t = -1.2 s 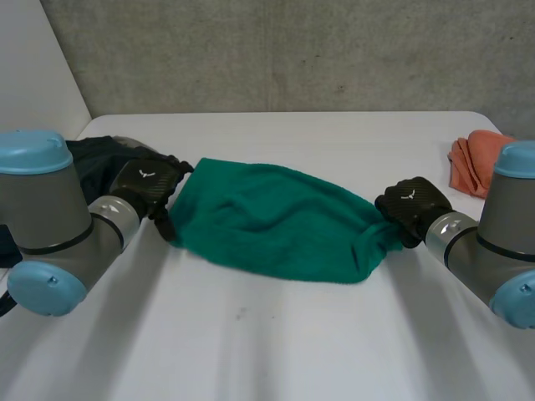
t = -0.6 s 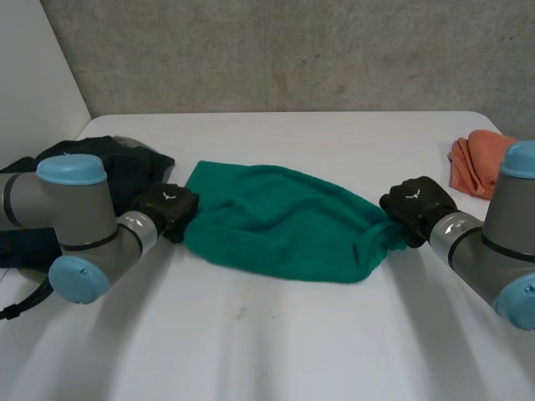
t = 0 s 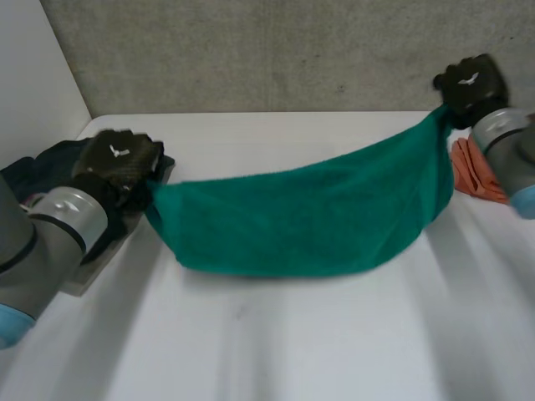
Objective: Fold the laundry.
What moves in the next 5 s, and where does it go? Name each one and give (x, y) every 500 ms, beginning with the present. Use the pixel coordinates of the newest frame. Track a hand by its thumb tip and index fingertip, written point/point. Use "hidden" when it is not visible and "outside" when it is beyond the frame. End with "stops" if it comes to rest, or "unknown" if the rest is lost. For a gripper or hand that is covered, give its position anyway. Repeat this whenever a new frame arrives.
green towel: (313, 213) (308, 234) (302, 234) (316, 237) (303, 123) (290, 142) (288, 208) (286, 211) (282, 204) (279, 198) (286, 137)
left robot hand: (145, 204)/(155, 185) (152, 219)/(163, 202) (151, 216)/(160, 198) (137, 236)/(148, 220) outside (155, 220)/(166, 200) (156, 245)/(173, 213) (156, 287)/(183, 235) (159, 265)/(180, 226) (161, 243)/(177, 217) outside
right robot hand: (456, 124)/(445, 102) (434, 235)/(410, 186) (422, 258)/(404, 225) (468, 226)/(451, 204) outside (427, 212)/(406, 190) (435, 234)/(412, 205) (447, 271)/(421, 228) (438, 240)/(415, 205) (428, 209)/(409, 183) outside

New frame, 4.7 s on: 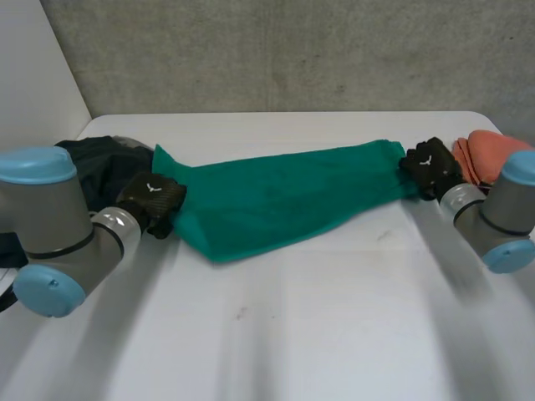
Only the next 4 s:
green towel: (278, 195) (291, 98) (305, 0) (302, 69) (300, 138) (297, 207) (297, 209) (299, 215) (326, 214)
left robot hand: (162, 234)/(176, 214) outside outside outside outside (178, 251)/(196, 220) (176, 238)/(190, 218) (131, 237)/(149, 213) (135, 144)/(150, 119)
right robot hand: (425, 197)/(406, 174) outside outside outside outside (431, 246)/(408, 222) (439, 246)/(416, 223) (481, 213)/(460, 195) (492, 134)/(474, 114)

